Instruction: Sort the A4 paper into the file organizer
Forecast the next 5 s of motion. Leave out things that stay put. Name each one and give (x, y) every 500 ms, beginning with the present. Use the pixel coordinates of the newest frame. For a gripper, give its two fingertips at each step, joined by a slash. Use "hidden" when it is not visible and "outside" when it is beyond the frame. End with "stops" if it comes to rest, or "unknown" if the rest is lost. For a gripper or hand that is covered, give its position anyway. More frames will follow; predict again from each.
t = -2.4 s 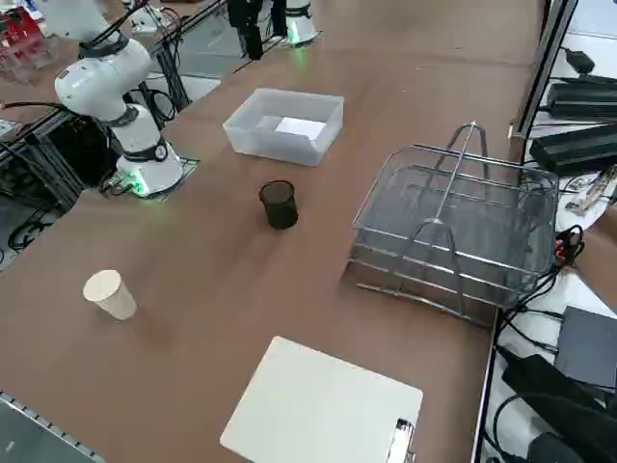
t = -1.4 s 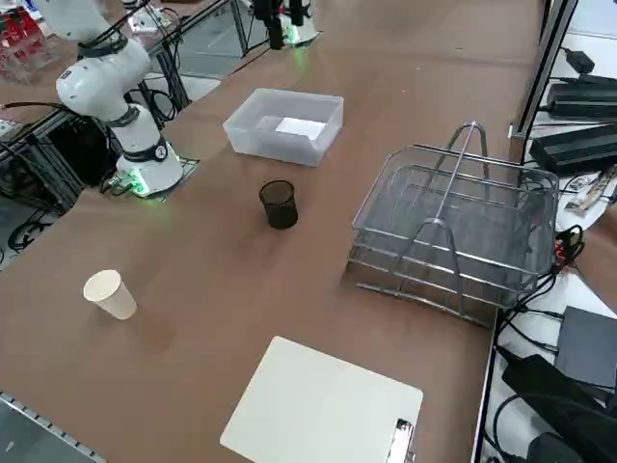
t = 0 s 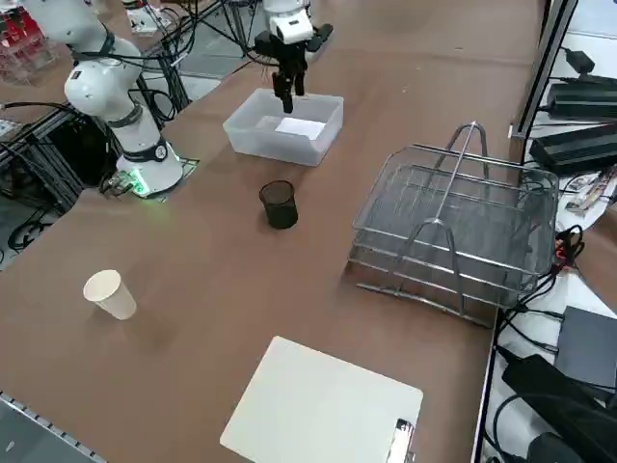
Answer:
white A4 paper sheet: (297, 132) (297, 132) (297, 132) (297, 132) (297, 132) (297, 132) (297, 132) (297, 132) (296, 131) (296, 126) (295, 116)
gripper: (289, 112)/(301, 96) (284, 125)/(296, 110) (280, 132)/(291, 118) (278, 138)/(288, 125) (280, 139)/(288, 129) (281, 139)/(288, 130) (282, 138)/(287, 131) (282, 136)/(283, 134) (281, 135)/(281, 135) (284, 130)/(285, 130) (291, 107)/(291, 106)

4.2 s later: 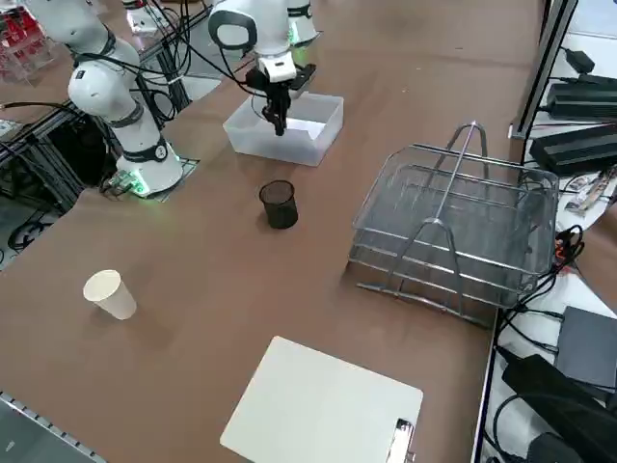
white A4 paper sheet: (296, 131) (296, 121) (295, 111) (309, 91) (330, 73) (356, 67) (382, 61) (410, 65) (430, 77) (426, 101) (421, 124)
gripper: (282, 133)/(282, 133) (287, 121)/(288, 121) (295, 94)/(295, 94) (301, 61)/(302, 60) (312, 38)/(313, 37) (339, 15)/(339, 15) outside outside outside (415, 21)/(415, 20) (407, 48)/(407, 48)

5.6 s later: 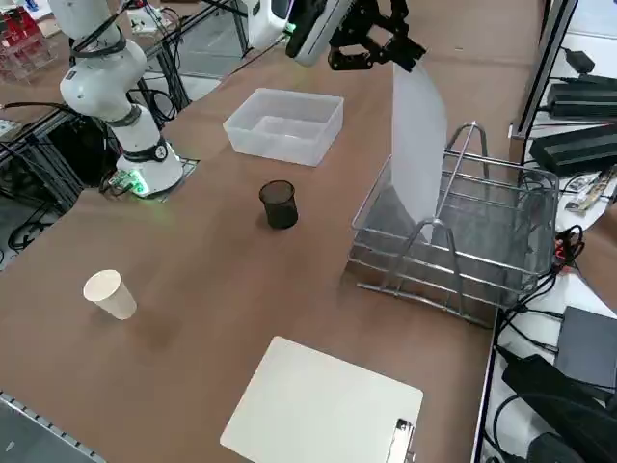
white A4 paper sheet: (417, 145) (428, 136) (438, 128) (436, 141) (434, 154) (428, 153) (423, 152) (416, 150) (406, 148) (393, 148) (386, 150)
gripper: (412, 63)/(413, 62) (424, 54)/(424, 53) (427, 51)/(428, 50) (429, 73)/(430, 72) (425, 87)/(425, 86) (408, 112)/(409, 112) (388, 113)/(388, 113) (372, 117)/(373, 117) (362, 130)/(362, 129) (348, 131)/(348, 131) (339, 134)/(340, 133)

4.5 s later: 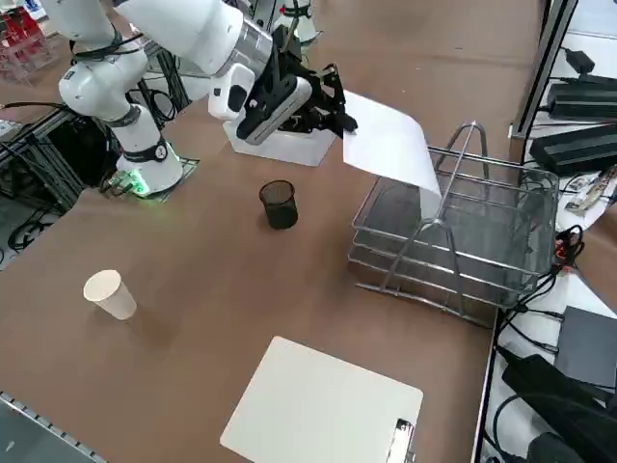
white A4 paper sheet: (393, 148) (386, 150) (380, 159) (376, 175) (373, 187) (374, 188) (376, 190) (374, 187) (372, 183) stops
gripper: (348, 131)/(348, 131) (339, 134)/(340, 133) (326, 145)/(326, 145) (320, 151)/(321, 150) (323, 152)/(323, 152) (336, 153)/(336, 153) (338, 152)/(338, 152) (345, 148)/(345, 148) (346, 146)/(346, 146) (343, 136)/(343, 136) (348, 139)/(349, 139)

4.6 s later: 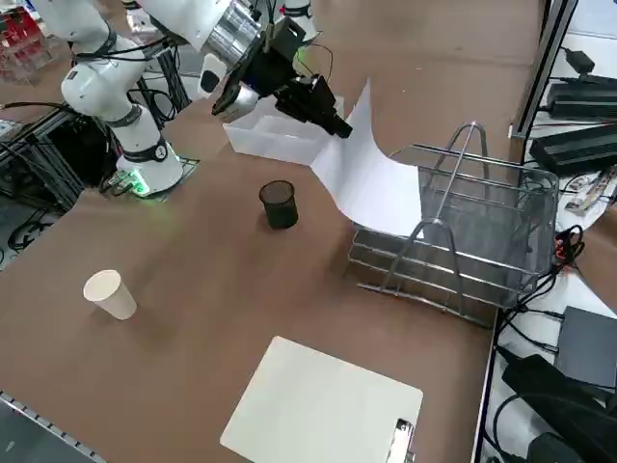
white A4 paper sheet: (369, 178) (372, 183) (375, 187) (379, 190) (383, 191) (387, 191) (389, 192) (390, 192) stops
gripper: (343, 136)/(344, 136) (350, 140)/(350, 140) (347, 148)/(347, 148) (344, 162)/(344, 162) (348, 164)/(348, 164) (357, 165)/(357, 165) (367, 160)/(367, 160) (367, 160)/(367, 160) (370, 164)/(371, 164) (379, 163)/(379, 162) (376, 163)/(377, 163)

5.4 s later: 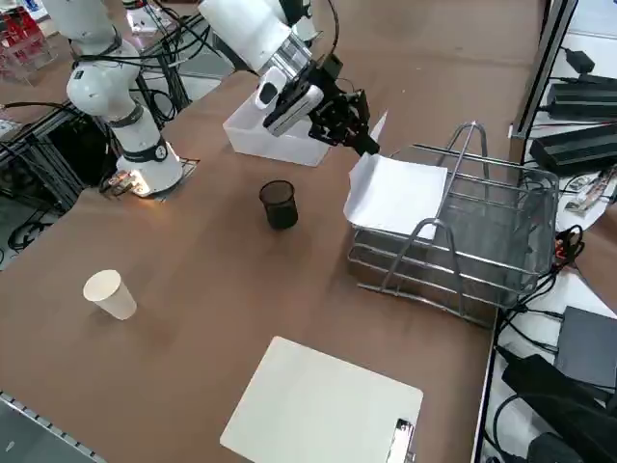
gripper: (371, 155)/(371, 155) (355, 170)/(355, 170) (349, 175)/(350, 175) (362, 164)/(362, 163) (372, 162)/(372, 162) (374, 165)/(375, 165) (375, 164)/(375, 164) (361, 173)/(362, 173) (354, 174)/(354, 174) (356, 172)/(357, 172) (350, 178)/(351, 178)

